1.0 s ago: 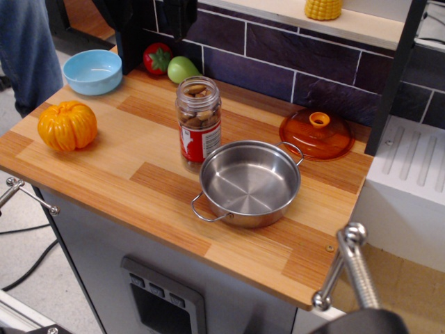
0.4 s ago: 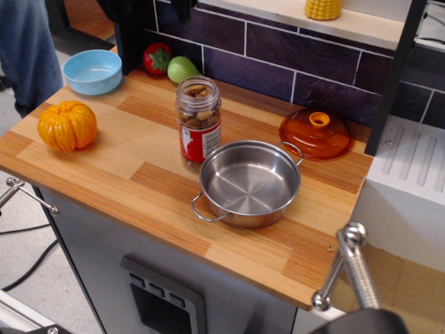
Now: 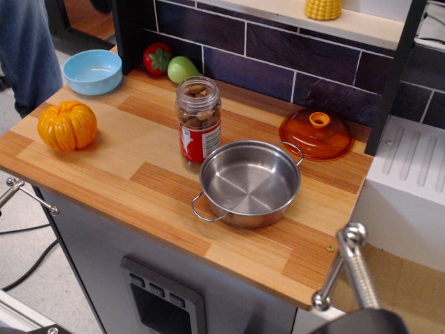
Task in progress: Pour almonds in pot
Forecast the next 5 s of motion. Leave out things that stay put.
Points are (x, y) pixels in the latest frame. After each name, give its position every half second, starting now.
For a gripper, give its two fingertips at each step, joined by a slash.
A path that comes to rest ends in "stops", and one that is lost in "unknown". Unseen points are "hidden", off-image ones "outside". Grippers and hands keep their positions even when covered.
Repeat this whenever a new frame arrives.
clear jar with red label: (200, 125) (200, 125) (200, 125) (201, 126) (202, 127) (203, 131) (215, 106) (242, 98) (248, 95) (246, 88) (261, 87)
steel pot: (250, 184) (250, 184) (250, 184) (251, 185) (253, 186) (258, 189) stops
brown almonds: (199, 111) (199, 111) (199, 111) (200, 112) (201, 113) (202, 117) (215, 94) (245, 91) (252, 110) (249, 126) (266, 197)
black robot gripper: outside (110, 57)/(164, 42) (139, 88)/(191, 75) (156, 110)/(208, 95) (172, 131)/(225, 115) (175, 142)/(227, 130) (187, 118)/(238, 107) (215, 111)/(264, 98) (222, 104)/(273, 93) (221, 90)/(271, 83) (235, 81)/(285, 85)

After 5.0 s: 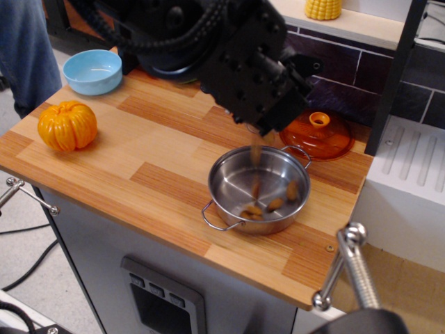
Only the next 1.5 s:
clear jar with red label: (261, 87) (273, 88) (265, 81) (262, 81)
black robot gripper: (235, 81)/(285, 85) (248, 77)/(297, 87) (239, 72)/(289, 79) (236, 72)/(286, 81)

